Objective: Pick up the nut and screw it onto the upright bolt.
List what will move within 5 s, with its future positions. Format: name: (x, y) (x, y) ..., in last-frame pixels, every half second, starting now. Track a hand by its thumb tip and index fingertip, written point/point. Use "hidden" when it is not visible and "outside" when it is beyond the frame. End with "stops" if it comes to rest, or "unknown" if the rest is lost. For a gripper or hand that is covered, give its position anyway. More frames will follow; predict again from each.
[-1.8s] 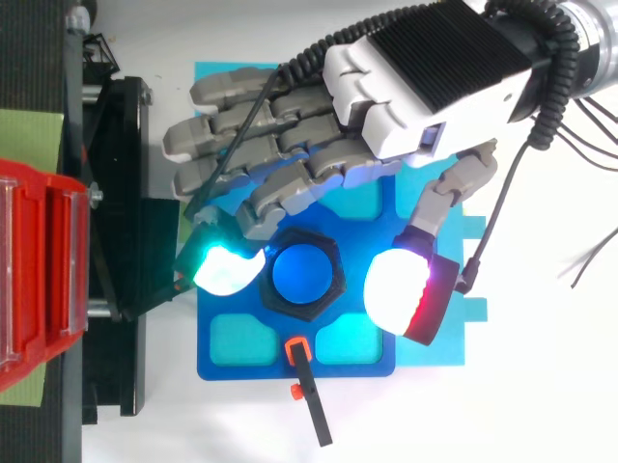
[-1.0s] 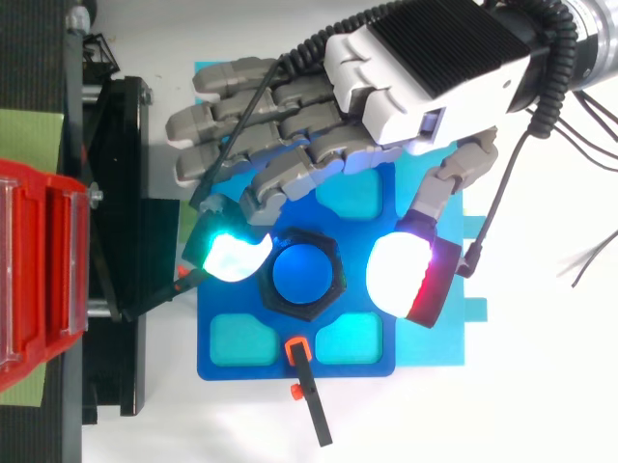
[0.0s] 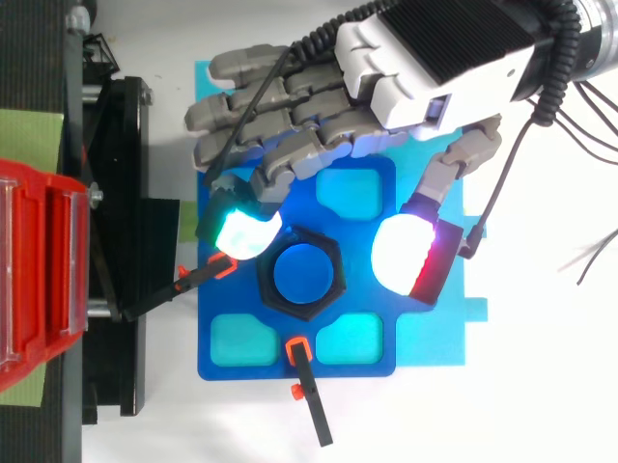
five-fingered robot hand: (394, 265)/(250, 243) (398, 233)/(291, 205) (398, 227)/(282, 202) (403, 228)/(266, 204) (405, 244)/(256, 219) (403, 257)/(259, 232) (402, 254)/(274, 225) (402, 245)/(293, 211) (407, 237)/(304, 204) (411, 230)/(315, 197) (418, 230)/(297, 201)

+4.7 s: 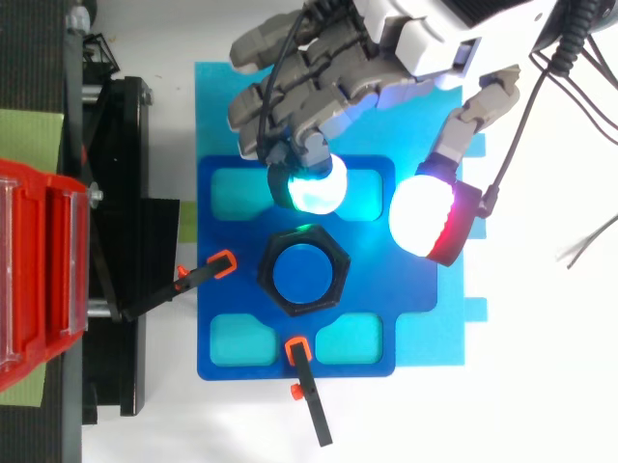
five-fingered robot hand: (412, 227)/(320, 195) (421, 232)/(282, 204) (415, 247)/(250, 223) (396, 267)/(238, 246) (392, 266)/(248, 246) (394, 254)/(270, 231) (404, 235)/(295, 210) (411, 228)/(279, 208) (412, 241)/(247, 225) (405, 257)/(236, 244) (396, 270)/(234, 259)

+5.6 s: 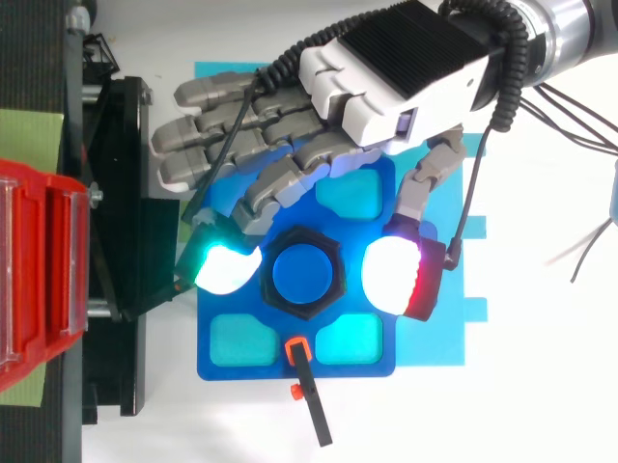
five-fingered robot hand: (384, 286)/(231, 277) (384, 287)/(236, 271) (397, 258)/(263, 235) (404, 246)/(260, 227) (411, 234)/(257, 219) (418, 222)/(254, 211) (397, 247)/(236, 236) (376, 271)/(219, 261) (355, 296)/(201, 286) (360, 308)/(216, 282) (366, 307)/(231, 271)

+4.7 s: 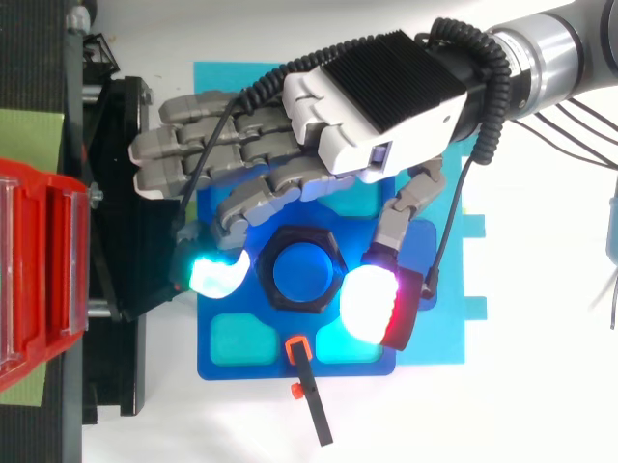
five-fingered robot hand: (362, 313)/(222, 281) (369, 304)/(238, 265) (382, 282)/(253, 245) (382, 275)/(258, 239) (388, 264)/(267, 234) (397, 251)/(269, 227) (407, 239)/(267, 220) (402, 248)/(248, 232) (398, 258)/(230, 244) (393, 259)/(237, 242) (387, 258)/(250, 236)

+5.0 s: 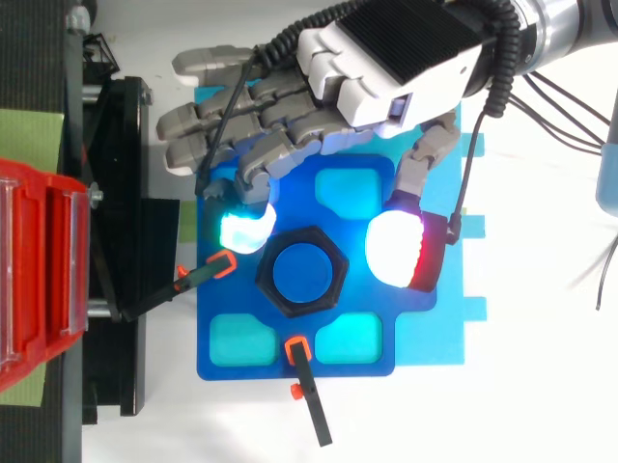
five-fingered robot hand: (387, 258)/(250, 236) (389, 251)/(265, 221) (389, 239)/(271, 211) (395, 233)/(237, 218) (387, 246)/(240, 229) (379, 248)/(255, 225) (378, 238)/(252, 216) (376, 251)/(234, 230) (366, 269)/(232, 239) (364, 286)/(232, 251) (366, 298)/(237, 259)

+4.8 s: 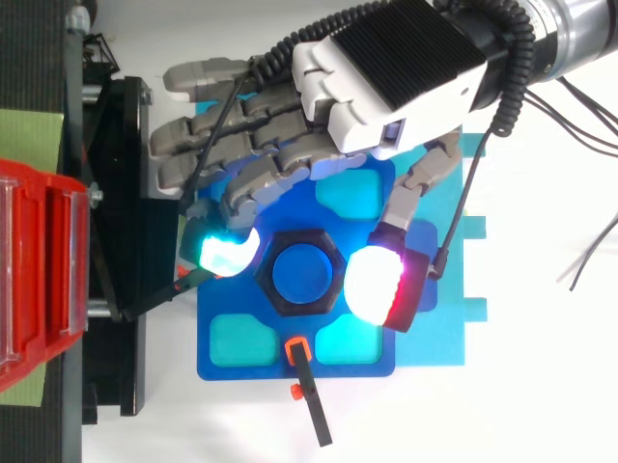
five-fingered robot hand: (366, 295)/(233, 259) (366, 300)/(242, 259) (365, 299)/(244, 254) (367, 287)/(249, 242) (368, 282)/(252, 239) (369, 280)/(254, 236) (401, 278)/(263, 225) (479, 274)/(284, 204) outside outside outside

